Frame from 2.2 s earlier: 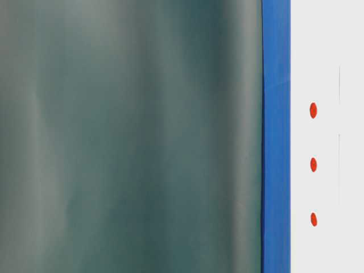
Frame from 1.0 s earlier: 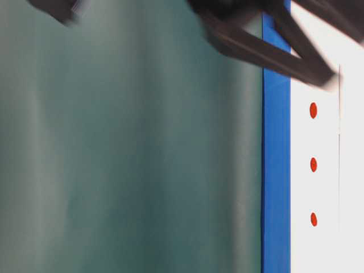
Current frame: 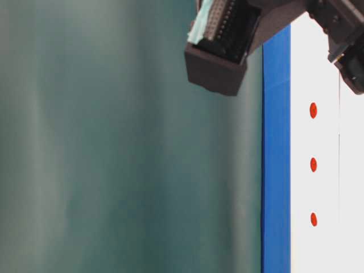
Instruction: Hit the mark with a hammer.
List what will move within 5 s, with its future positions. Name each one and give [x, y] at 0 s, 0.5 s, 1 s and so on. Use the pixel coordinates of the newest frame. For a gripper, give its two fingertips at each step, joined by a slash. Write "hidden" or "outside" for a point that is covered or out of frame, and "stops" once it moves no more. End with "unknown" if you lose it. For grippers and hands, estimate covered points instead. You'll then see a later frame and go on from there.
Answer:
wooden mallet: hidden hidden hidden [234, 181] [187, 172] [165, 175] [143, 176] stops
robot's left gripper: outside outside outside outside outside outside outside outside outside outside [127, 242]/[102, 261]
robot's right gripper: outside outside [294, 148]/[291, 150] [236, 162]/[235, 160] [189, 156]/[187, 155] [165, 161]/[157, 162] [147, 163]/[137, 163] stops

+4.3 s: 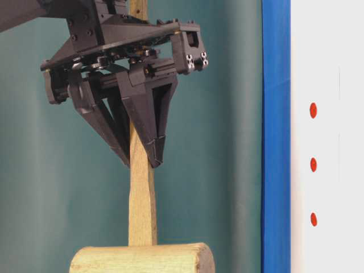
wooden mallet: [142, 176] [143, 176] [144, 176] [146, 176] [155, 178] [163, 180] [165, 181] [166, 182] [167, 182] [174, 177] [188, 165]
robot's left gripper: outside [125, 248]/[99, 270] [125, 246]/[112, 256] [126, 246]/[114, 256] [126, 246]/[114, 256] [132, 250]/[136, 265] [132, 250]/[135, 265] [133, 251]/[135, 267] [132, 251]/[134, 267] [130, 245]/outside outside
robot's right gripper: [148, 163]/[138, 163] [148, 163]/[138, 163] [149, 163]/[139, 163] [157, 162]/[147, 163] [182, 156]/[127, 161] [178, 139]/[147, 145] [192, 139]/[169, 141] [192, 140]/[189, 141] [192, 140]/[190, 140] [194, 139]/[193, 139] [213, 119]/[211, 119]

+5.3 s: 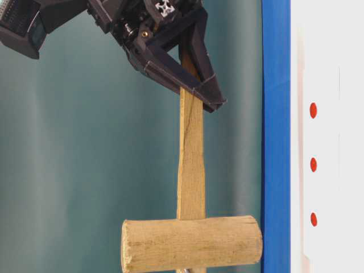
wooden mallet: [192, 159] [191, 155] [191, 152] [200, 145] [203, 135] [185, 114] [178, 100] [170, 85] [207, 80] [255, 77] [196, 88]
robot's right gripper: [213, 107]/[212, 107] [211, 113]/[210, 113] [209, 116]/[208, 115] [291, 110]/[289, 109] [213, 83]/[212, 83] [229, 61]/[228, 61] [282, 58]/[280, 58] [205, 16]/[205, 17] outside outside [223, 7]/[222, 8]

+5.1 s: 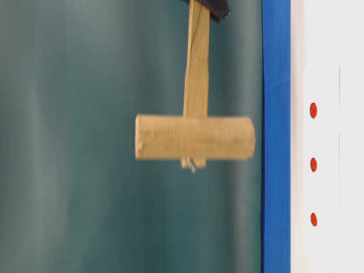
wooden mallet: [196, 91] [199, 145] [200, 165] [200, 165] [200, 167] [199, 167] [197, 167] [206, 168] [214, 169] [199, 175] [178, 176]
robot's left gripper: outside outside outside outside [175, 237]/[191, 256] [177, 233]/[191, 248] [179, 233]/[188, 242] [181, 233]/[189, 242] [182, 234]/[186, 241] [184, 244]/[155, 239] [168, 252]/[128, 246]
robot's right gripper: [222, 17]/[222, 18] [220, 97]/[219, 97] [217, 123]/[216, 122] [218, 122]/[217, 122] [218, 123]/[217, 123] [216, 124]/[215, 124] [217, 124]/[216, 123] [215, 127]/[211, 125] [209, 133]/[196, 130] [208, 135]/[186, 136] [205, 138]/[182, 139]

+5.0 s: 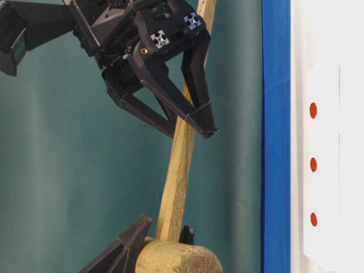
wooden mallet: [178, 176] [179, 177] [185, 179] [194, 177] [209, 162] [203, 151] [247, 165] [291, 162] [357, 165] hidden hidden
robot's left gripper: [168, 252]/[128, 246] [171, 255]/[131, 249] [184, 261]/[147, 253] [201, 266]/[132, 251] outside outside outside outside outside outside outside
robot's right gripper: [205, 138]/[182, 139] [210, 142]/[203, 142] [214, 140]/[211, 141] [217, 138]/[213, 139] [225, 116]/[221, 117] [219, 100]/[216, 101] [260, 101]/[257, 103] [318, 105]/[313, 106] outside outside outside

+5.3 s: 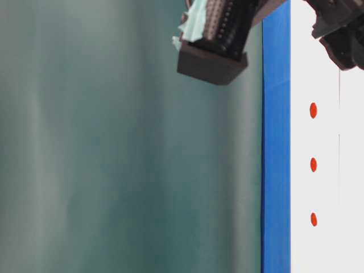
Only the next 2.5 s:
robot's right gripper: outside outside [353, 107]/[309, 119] [235, 112]/[221, 110] [187, 69]/[183, 77] outside

